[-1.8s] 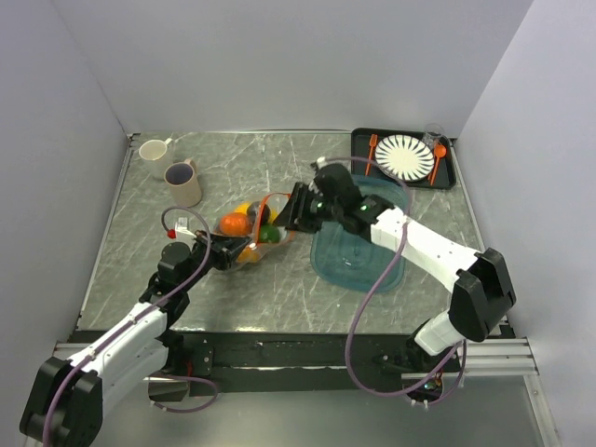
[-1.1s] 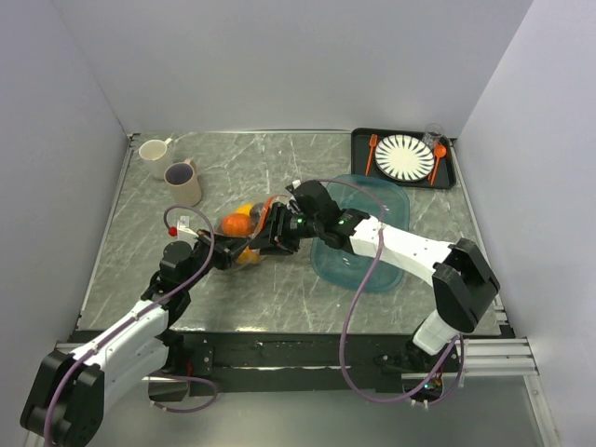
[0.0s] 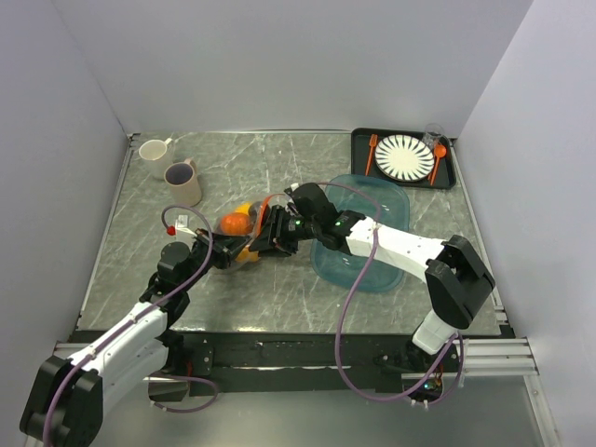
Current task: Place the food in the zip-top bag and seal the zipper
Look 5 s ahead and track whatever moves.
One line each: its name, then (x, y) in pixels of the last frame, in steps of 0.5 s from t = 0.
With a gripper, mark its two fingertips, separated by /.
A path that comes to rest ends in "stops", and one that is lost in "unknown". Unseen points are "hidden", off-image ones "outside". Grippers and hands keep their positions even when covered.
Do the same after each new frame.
robot's right gripper: (250, 248)/(257, 253) (250, 243)/(257, 248) (252, 243)/(256, 245) (251, 243)/(251, 243) (252, 240)/(252, 240) (253, 239)/(253, 239) (253, 240)/(253, 240) (255, 241)/(255, 241) (255, 237)/(255, 237) (259, 232)/(259, 232) (261, 230)/(261, 230)

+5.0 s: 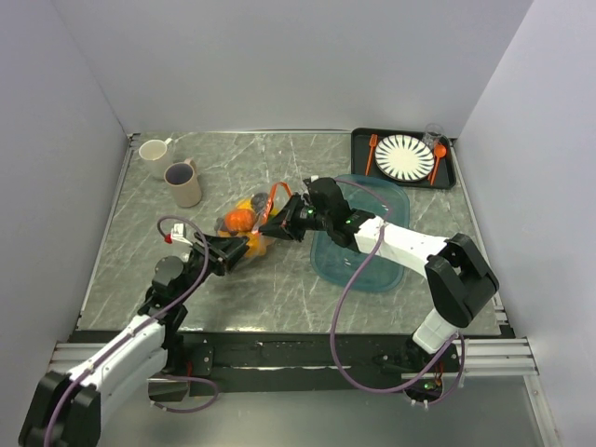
robot's left gripper: (247, 246)/(247, 237) (253, 237)/(253, 231) (255, 232)/(255, 228) (255, 231)/(255, 231) (256, 231)/(256, 231) (254, 234)/(254, 234) (252, 240)/(252, 240) (255, 241)/(255, 233) (258, 227)/(257, 223) stops

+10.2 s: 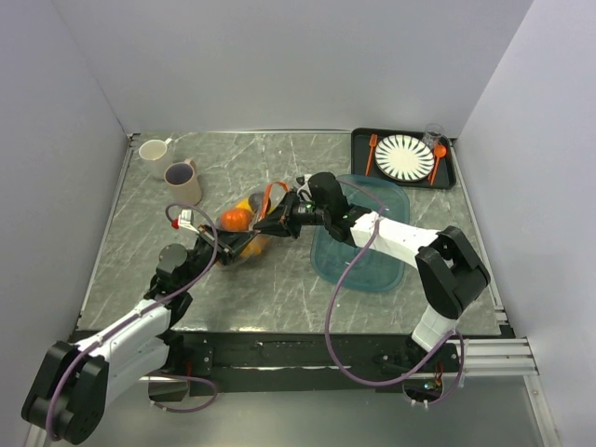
clear zip-top bag of toy food with orange zipper: (250, 223) (253, 220) (256, 219) (258, 223) (258, 223) (258, 223) (258, 223) (258, 224) (258, 225) stops
robot's left gripper: (254, 232)/(254, 232) (251, 239)/(251, 239) (254, 240)/(256, 232) (263, 227)/(262, 213) (263, 232)/(259, 212) (274, 232)/(269, 215) (271, 221)/(271, 221) (267, 228)/(267, 228) (266, 233)/(266, 233) (258, 235)/(258, 235) (252, 235)/(252, 235)
robot's right gripper: (256, 227)/(256, 227) (264, 216)/(264, 216) (268, 217)/(268, 217) (271, 222)/(271, 223) (272, 222)/(272, 222) (268, 225)/(268, 225) (270, 227)/(271, 227) (271, 226)/(271, 226) (274, 224)/(275, 224) (279, 215)/(279, 216) (282, 208)/(283, 209)

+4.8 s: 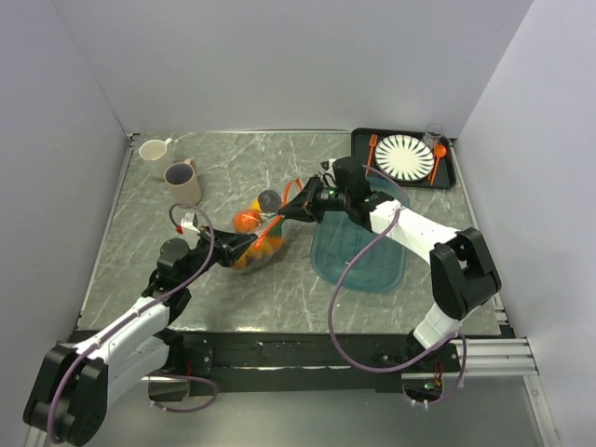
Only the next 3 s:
clear zip-top bag of toy food with orange zipper: (262, 224) (264, 226) (266, 226) (267, 226) (282, 221) (289, 218) (289, 218)
robot's left gripper: (255, 235)/(255, 235) (249, 237)/(249, 237) (244, 240)/(244, 240) (244, 240)/(244, 240) (247, 236)/(248, 234) (241, 238)/(252, 223) (230, 215)/(251, 203)
robot's right gripper: (281, 212)/(281, 212) (289, 201)/(289, 202) (299, 191)/(299, 191) (306, 183)/(306, 184) (318, 173)/(320, 175) (326, 168)/(342, 176) (353, 188)/(373, 197)

